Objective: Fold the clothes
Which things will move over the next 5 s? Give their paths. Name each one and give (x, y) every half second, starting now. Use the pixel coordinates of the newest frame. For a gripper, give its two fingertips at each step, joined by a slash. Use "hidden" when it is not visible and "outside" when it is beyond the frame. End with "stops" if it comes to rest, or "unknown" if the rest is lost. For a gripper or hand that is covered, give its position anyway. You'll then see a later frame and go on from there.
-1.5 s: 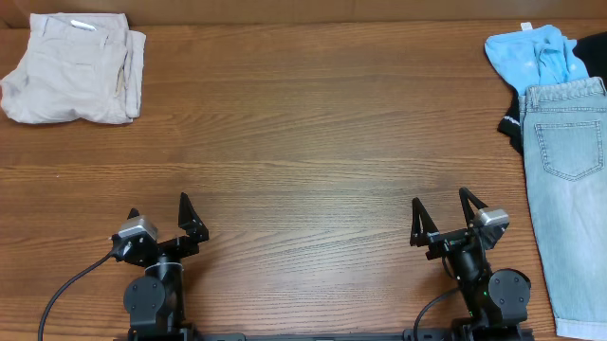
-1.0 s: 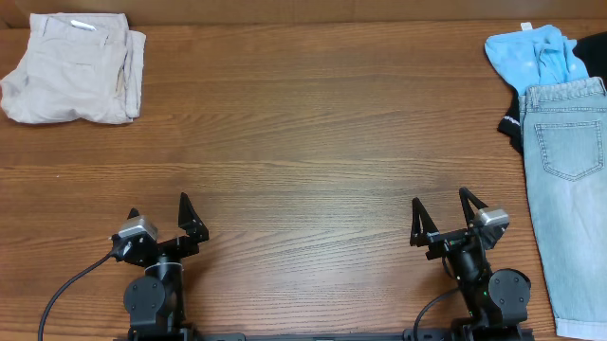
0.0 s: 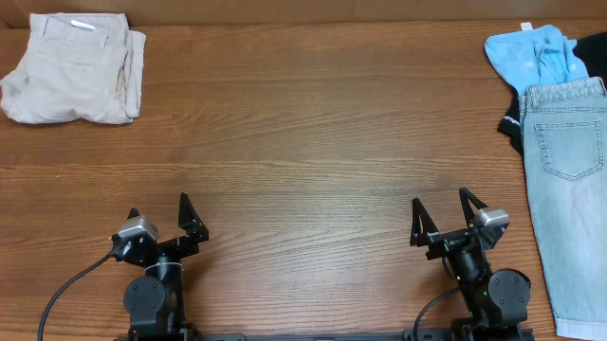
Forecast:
robot's right gripper: (416, 200)/(461, 190) (416, 200)/(461, 190) (418, 200)/(463, 181) (447, 200)/(486, 178) (506, 139)/(558, 143) (511, 26)/(569, 49) (545, 36)/(598, 56) (523, 74)/(572, 75) (524, 105)/(566, 102) (514, 114)/(558, 112) (520, 115)/(557, 114)

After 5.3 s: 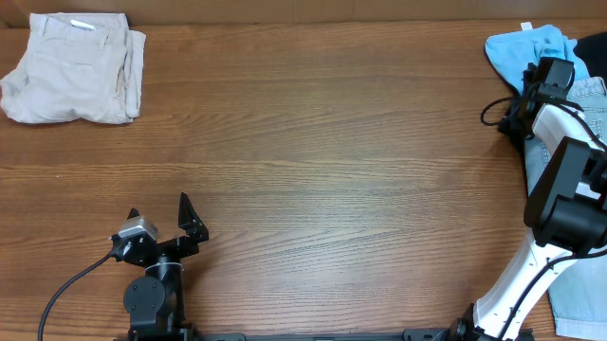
denim shorts: (570, 204) (573, 200) (577, 197) (579, 176) (492, 143) (327, 99) (309, 125) (295, 145) stops
robot's right gripper: (528, 113)/(551, 113) (541, 108)/(550, 109) (565, 97)/(567, 98) outside outside (313, 59)/(315, 59) (209, 99)/(237, 87) (325, 60)/(376, 57) (432, 71)/(473, 85) (421, 117)/(456, 136) (409, 152)/(436, 171)

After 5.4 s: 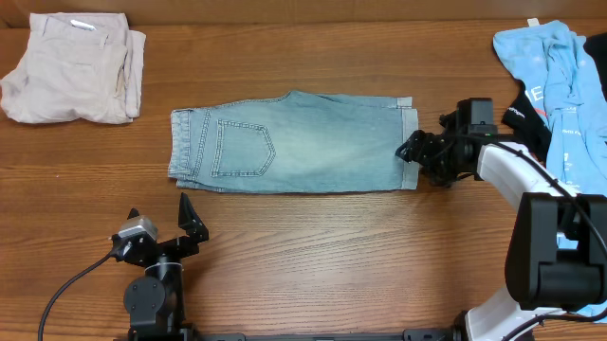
denim shorts: (295, 144) (295, 144) (297, 145) (308, 148) (324, 151) (339, 154) stops
robot's left gripper: (137, 210)/(183, 195) (137, 210)/(183, 195) (137, 210)/(183, 195) (137, 210)/(183, 195) (137, 210)/(183, 195) (137, 210)/(183, 195) (135, 205)/(181, 191) (141, 185)/(192, 186) (144, 140)/(198, 137) (177, 113)/(222, 112) (194, 148)/(227, 137)
robot's right gripper: (397, 154)/(422, 170) (395, 156)/(421, 172) (405, 164)/(413, 168) (434, 160)/(435, 161) (447, 154)/(487, 172) (483, 98)/(522, 124) (505, 89)/(540, 120) stops

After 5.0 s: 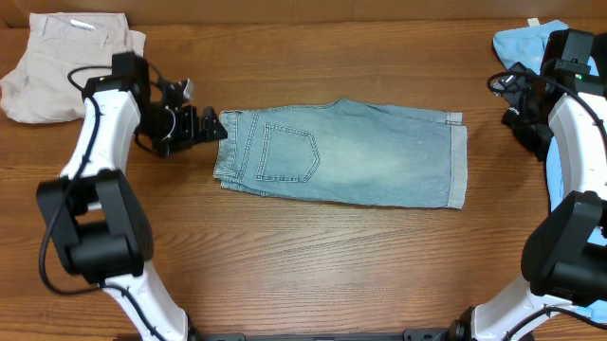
denim shorts: (342, 154) (343, 154) (345, 154) (286, 148) (274, 131) (295, 137) (319, 149) (303, 141) (276, 128) (276, 128) (292, 138)
robot's left gripper: (194, 148)/(227, 137) (214, 161)/(239, 149) (233, 165)/(234, 164) (171, 143)/(172, 142) (191, 90)/(193, 90) (280, 103)/(282, 103) (340, 141)/(342, 141) (322, 145)/(323, 146) (215, 91)/(216, 91) (217, 85)/(219, 84) (297, 126)/(301, 126)

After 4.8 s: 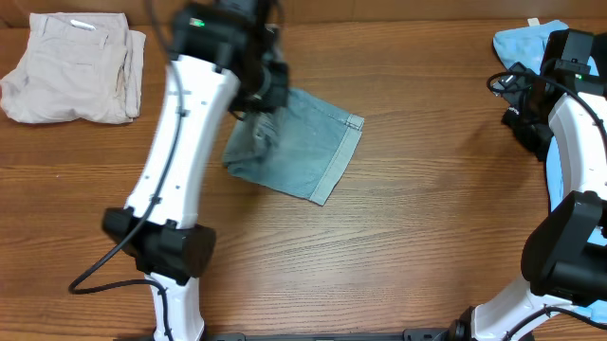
denim shorts: (289, 135) (296, 143) (297, 143) (299, 144) (300, 144) (300, 144) (300, 144) (300, 144) (302, 145) stops
robot's left gripper: (276, 106)/(278, 106) (300, 146)/(307, 147) (297, 147)/(322, 153) (297, 121)/(325, 127) (325, 155)/(327, 155) (330, 187)/(344, 190) (334, 153)/(359, 161) (347, 159)/(377, 184) (341, 167)/(369, 190) (345, 169)/(373, 194) (342, 168)/(368, 192)

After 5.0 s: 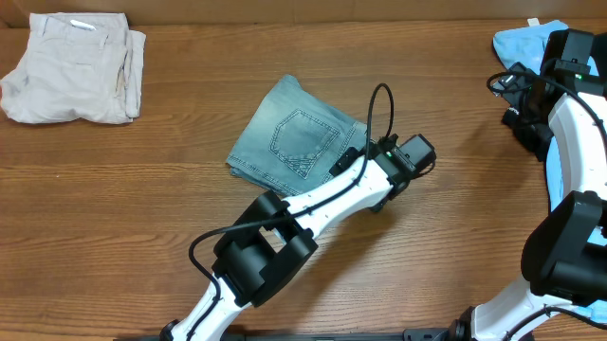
denim shorts: (305, 147) (305, 147) (305, 147) (302, 144) (299, 140) (295, 134) (275, 124) (243, 118) (230, 116) (230, 122) (230, 122)
robot's left gripper: (342, 168)/(368, 192) (356, 183)/(382, 209) (345, 175)/(371, 200) (358, 187)/(360, 189) (357, 162)/(357, 162) (338, 130)/(338, 130) (231, 50)/(231, 50) (138, 46)/(138, 46) (78, 57)/(85, 53) (63, 80)/(106, 55) (91, 93)/(135, 79)

